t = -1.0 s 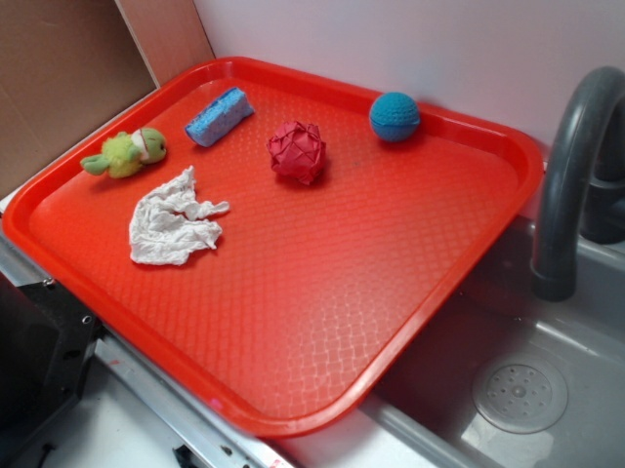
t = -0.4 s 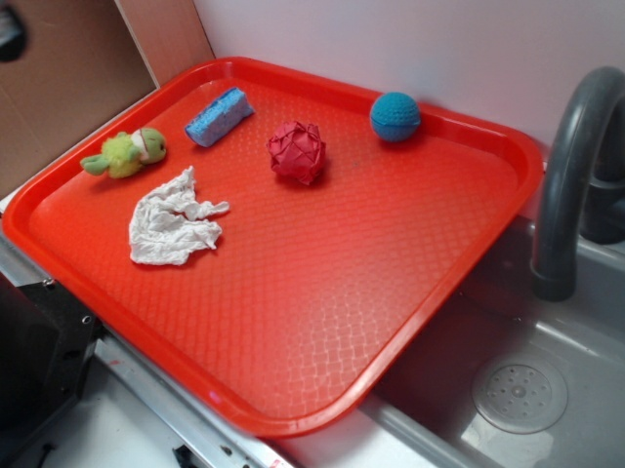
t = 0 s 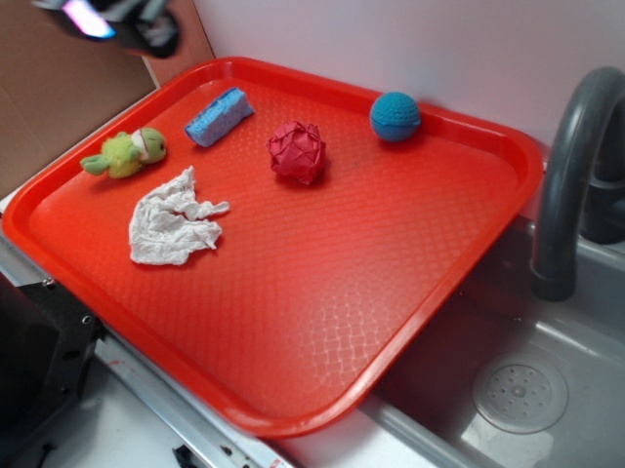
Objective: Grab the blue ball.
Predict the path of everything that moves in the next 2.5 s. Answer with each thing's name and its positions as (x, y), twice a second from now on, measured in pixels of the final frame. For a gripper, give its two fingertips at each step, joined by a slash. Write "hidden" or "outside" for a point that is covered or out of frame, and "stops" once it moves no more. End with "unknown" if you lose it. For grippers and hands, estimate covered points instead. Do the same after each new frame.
blue crocheted ball: (394, 117) (394, 117) (394, 117) (394, 117) (392, 118) (347, 66)
robot's right gripper: (120, 30)/(172, 39) (291, 81)/(342, 90) (355, 102)/(406, 116) (390, 123)/(435, 137) (390, 121)/(421, 134) (328, 56)/(358, 65)

